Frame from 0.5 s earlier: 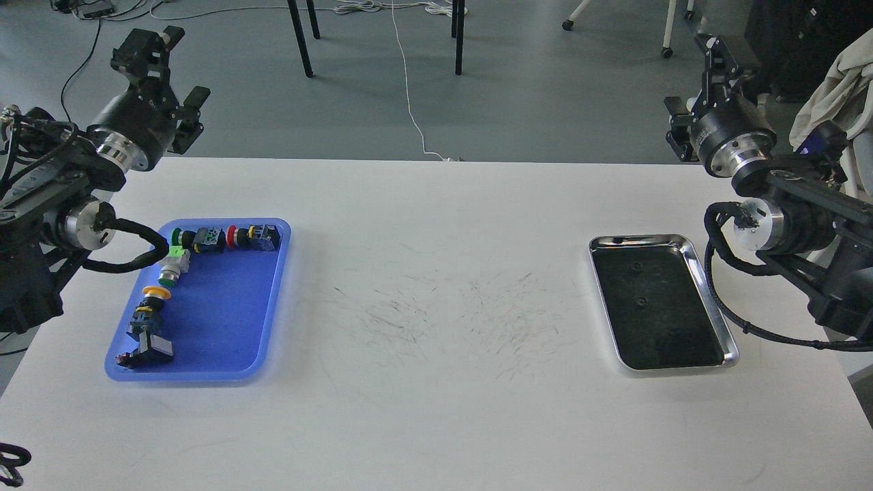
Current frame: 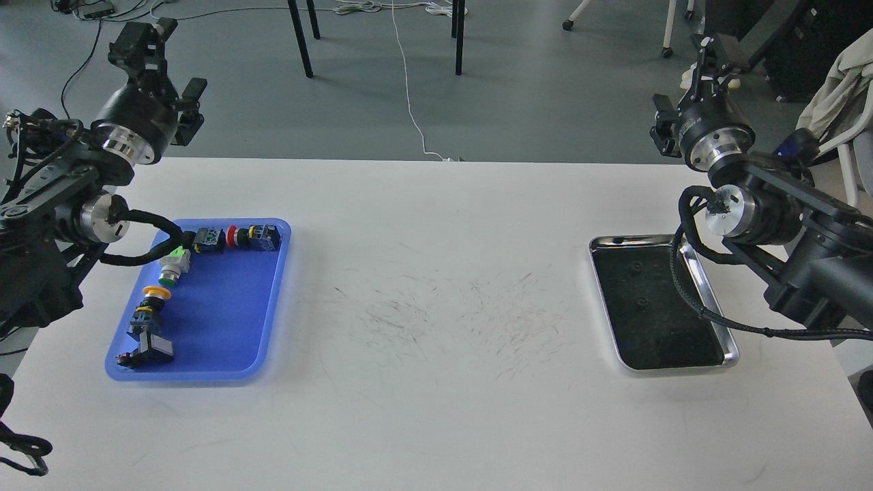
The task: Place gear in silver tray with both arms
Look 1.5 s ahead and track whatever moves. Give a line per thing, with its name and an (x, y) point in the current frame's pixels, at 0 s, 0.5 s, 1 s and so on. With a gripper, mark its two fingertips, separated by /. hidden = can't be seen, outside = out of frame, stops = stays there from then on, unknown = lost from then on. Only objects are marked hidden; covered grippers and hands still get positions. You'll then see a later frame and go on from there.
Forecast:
robot's left gripper: (168, 26)/(199, 81) (183, 52)/(213, 106) (170, 64)/(200, 116) (165, 61)/(196, 114)
robot's right gripper: (693, 35)/(658, 91) (675, 63)/(639, 117) (680, 66)/(637, 115) (673, 66)/(632, 116)

